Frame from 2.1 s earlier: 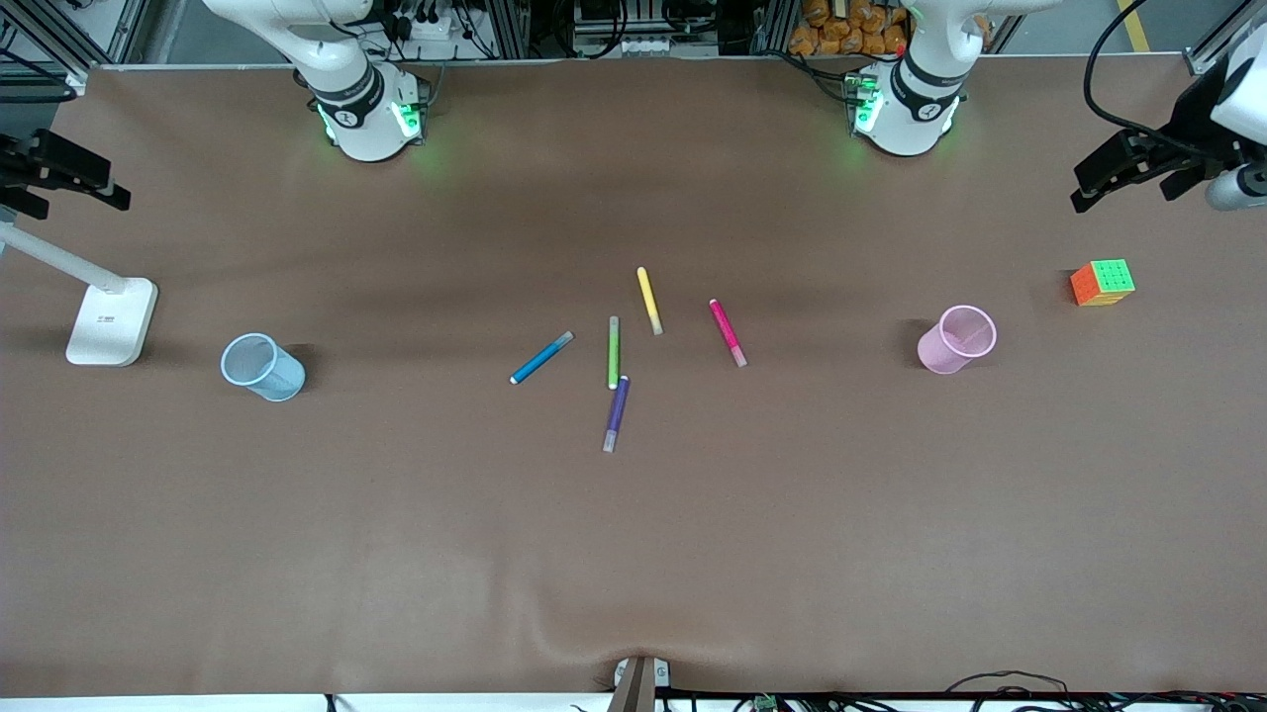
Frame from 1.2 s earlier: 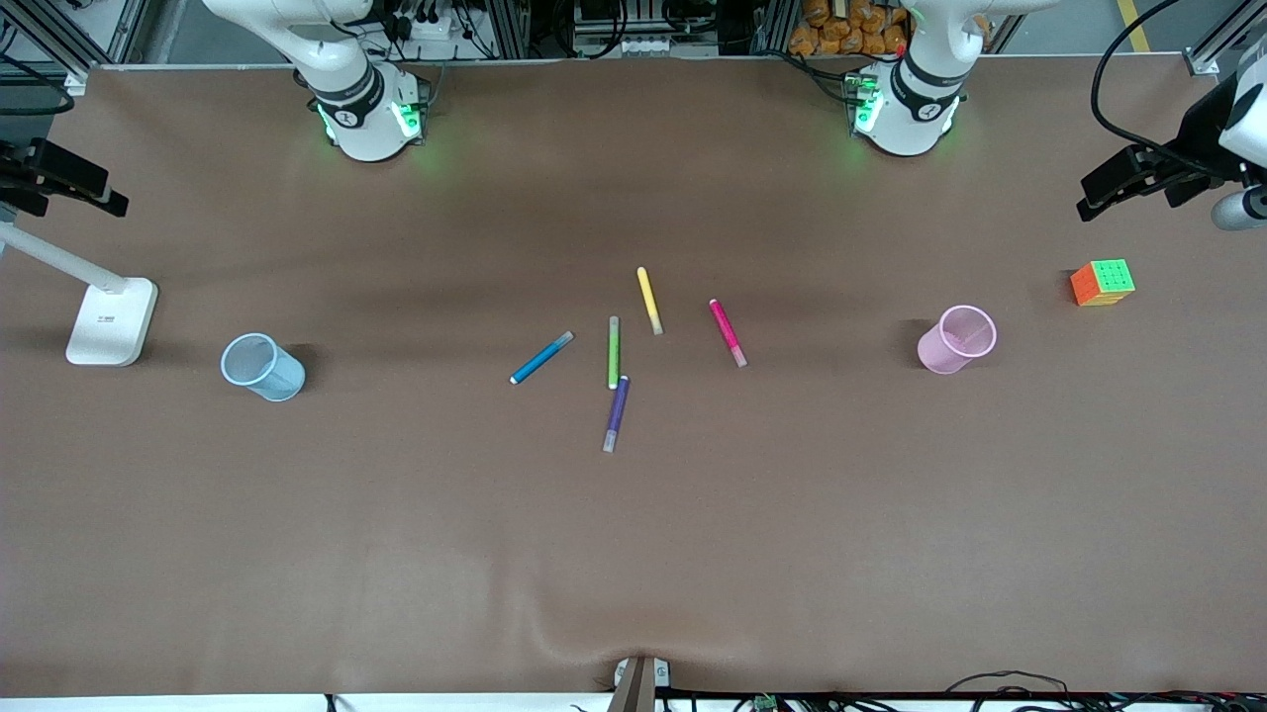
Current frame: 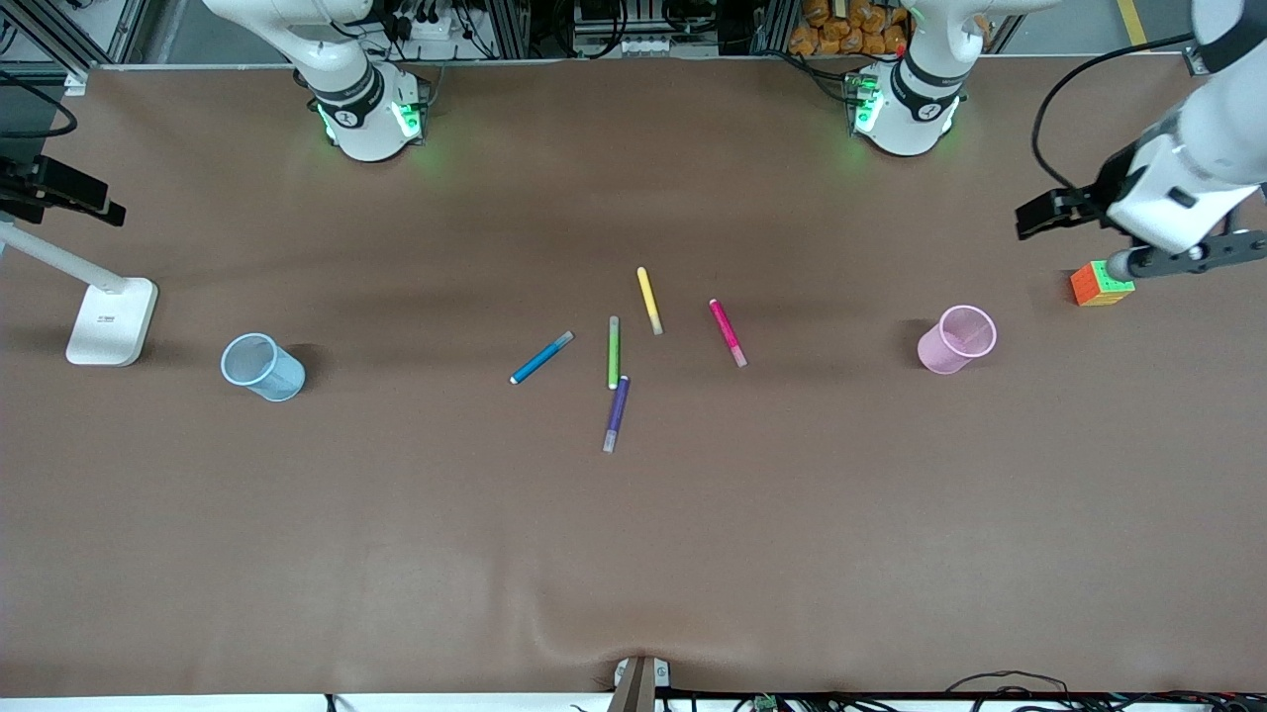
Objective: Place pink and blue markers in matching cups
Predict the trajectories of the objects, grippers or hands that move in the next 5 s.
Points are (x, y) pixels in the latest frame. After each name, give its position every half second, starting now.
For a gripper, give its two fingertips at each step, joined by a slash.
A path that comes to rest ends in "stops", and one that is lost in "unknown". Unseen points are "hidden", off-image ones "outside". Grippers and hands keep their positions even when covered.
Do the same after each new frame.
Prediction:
pink marker: (726, 332) (726, 332) (726, 332) (726, 332) (726, 332) (726, 333) (723, 335) (723, 340) (765, 349) (884, 335) (987, 333)
robot's left gripper: (1026, 235)/(1101, 223) (941, 249)/(1010, 235) (829, 287)/(886, 266) (753, 317)/(804, 295) (731, 338)/(773, 316) (719, 345)/(750, 328) (719, 349)/(741, 337) (726, 351)/(734, 347) (766, 363)/(774, 358) (881, 347)/(892, 343) (1007, 344)/(1018, 341)
robot's right gripper: (45, 216)/(122, 218) (50, 220)/(125, 221) (57, 224)/(131, 226) (60, 225)/(134, 227) (68, 231)/(141, 234) (110, 267)/(177, 271) (130, 276)/(194, 280) (234, 274)/(294, 293) (307, 268)/(365, 297) (424, 265)/(472, 303) (506, 279)/(543, 318)

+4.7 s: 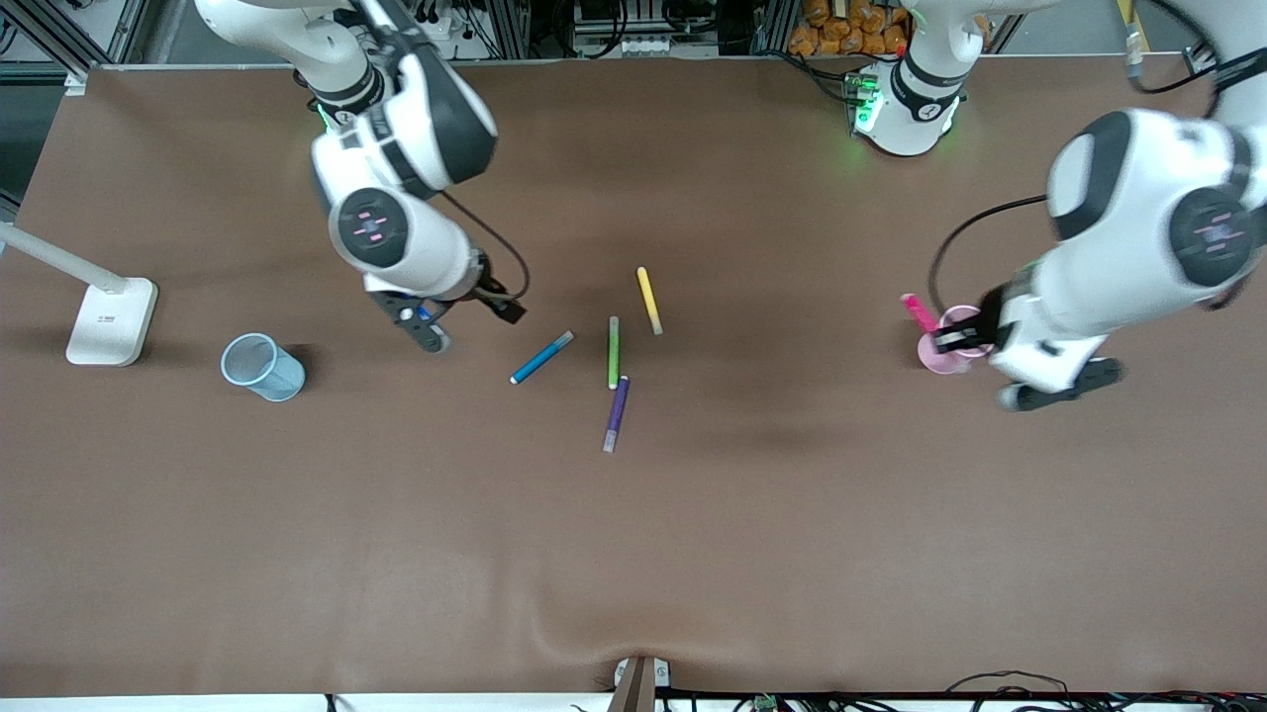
pink marker: (936, 330) (1021, 334) (1035, 347) (1026, 356) (1021, 357) (1020, 353) (1018, 353) (1016, 353) (1014, 354) (1002, 348) (994, 343)
blue marker: (541, 358) (541, 358) (541, 358) (541, 358) (539, 358) (501, 349) (429, 336) (352, 325) (276, 313) (258, 320) (255, 326)
robot's left gripper: (939, 347)/(950, 344) (1030, 348)/(1042, 344) (1046, 361)/(1056, 357) (1035, 368)/(1045, 364) (1029, 368)/(1038, 365) (1028, 363)/(1037, 359) (1028, 360)/(1038, 356) (1030, 360)/(1040, 357) (1023, 363)/(1033, 359) (1009, 358)/(1018, 355) (1001, 351)/(1010, 348)
robot's right gripper: (470, 266)/(513, 306) (523, 297)/(557, 335) (541, 319)/(570, 354) (551, 326)/(569, 349) (564, 338)/(570, 345) (534, 327)/(540, 334) (448, 303)/(455, 311) (356, 285)/(364, 292) (281, 281)/(287, 287) (264, 287)/(269, 293) (257, 296)/(262, 302)

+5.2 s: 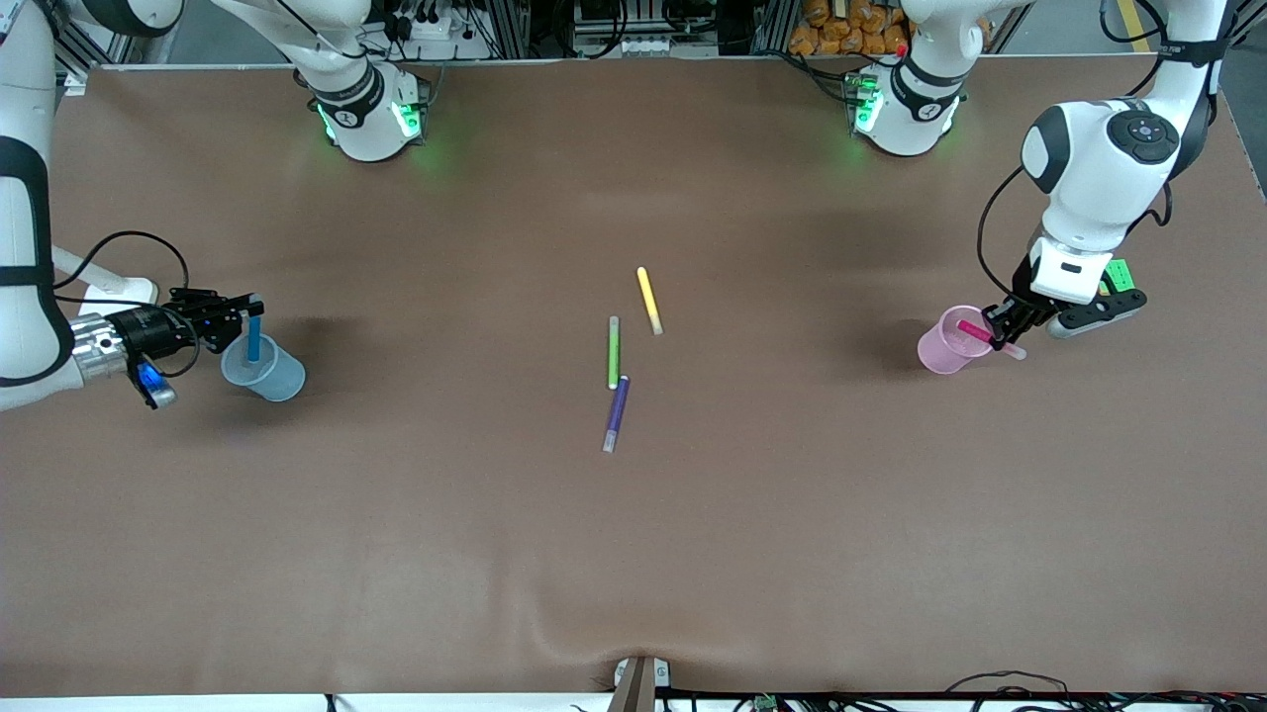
pink marker: (992, 340) (988, 338) (965, 334) stops
blue marker: (253, 328) (259, 355) stops
robot's left gripper: (1000, 348)/(1008, 345) (997, 347)/(1005, 344) (986, 349)/(1005, 342) (994, 356)/(1045, 337) (1032, 340)/(1093, 318) (1077, 286)/(1153, 265) (1097, 239)/(1183, 224) (1107, 230)/(1196, 221) (1121, 201)/(1211, 193) stops
robot's right gripper: (256, 299)/(262, 305) (243, 297)/(265, 321) (217, 302)/(249, 333) (175, 320)/(219, 340) (114, 293)/(170, 305) (75, 236)/(142, 244) (109, 231)/(175, 247) (108, 201)/(172, 213) (83, 224)/(154, 226) (56, 226)/(135, 231) (53, 229)/(134, 231)

